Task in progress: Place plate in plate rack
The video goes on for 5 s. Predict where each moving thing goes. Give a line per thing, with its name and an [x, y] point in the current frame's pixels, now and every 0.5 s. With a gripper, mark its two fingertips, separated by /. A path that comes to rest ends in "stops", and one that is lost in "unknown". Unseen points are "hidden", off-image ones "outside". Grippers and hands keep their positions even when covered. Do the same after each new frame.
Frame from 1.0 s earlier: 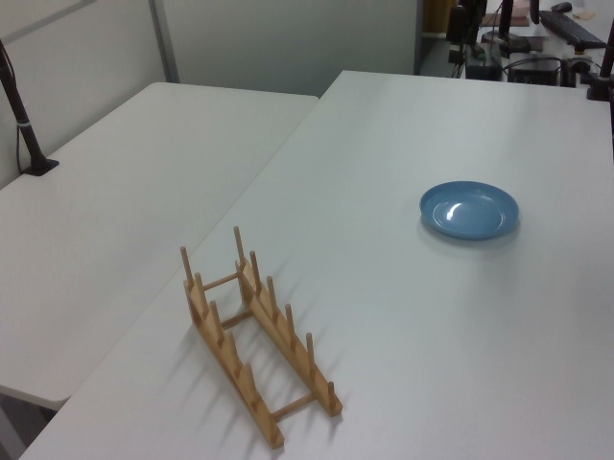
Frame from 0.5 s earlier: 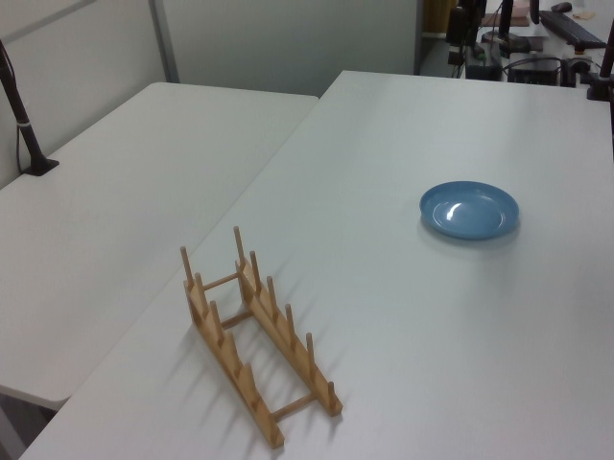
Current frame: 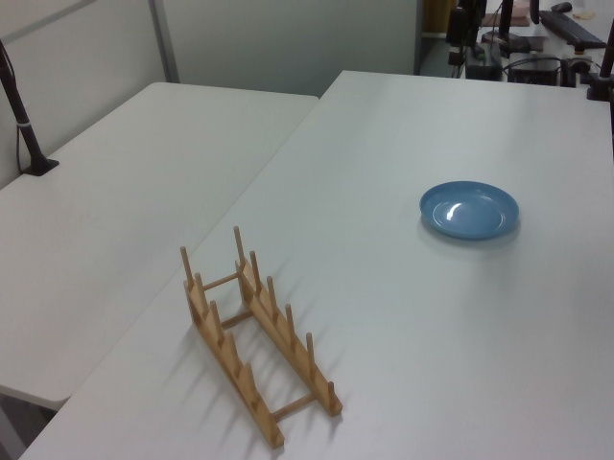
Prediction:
blue plate: [469, 210] [469, 210] [469, 210] [469, 210] [469, 210] [469, 210] [458, 207] [431, 180] [390, 130] [356, 119] [315, 142]
gripper: [469, 46]/[455, 63] [468, 50]/[460, 69] [478, 78]/[480, 99] [479, 128]/[479, 150] [478, 153]/[473, 173] [478, 173]/[472, 188] [470, 183]/[469, 186] [447, 147]/[446, 149] [413, 82]/[412, 83] [385, 74]/[383, 76] [358, 87]/[356, 89]

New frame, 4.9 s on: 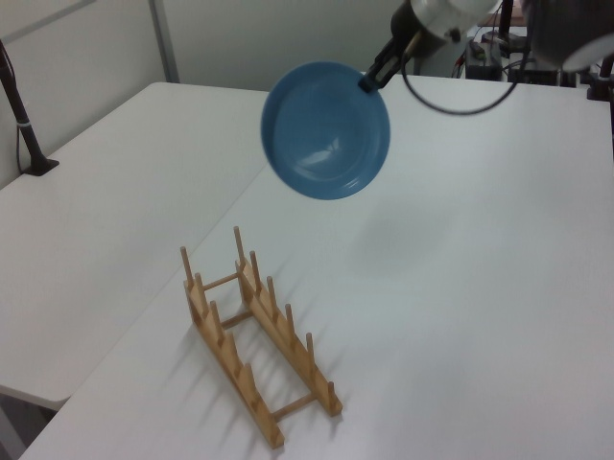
blue plate: [325, 130] [280, 183] [262, 214] [257, 258] [252, 253] [250, 258] [253, 279] [249, 295] stops
gripper: [366, 82]/[365, 84] [324, 135]/[322, 137] [306, 162]/[304, 165] [300, 203]/[298, 206] [292, 189]/[291, 192] [291, 205]/[289, 208] [292, 227]/[291, 230] [298, 216]/[285, 242] [317, 174]/[286, 217] [388, 112]/[350, 139] [480, 49]/[442, 69]

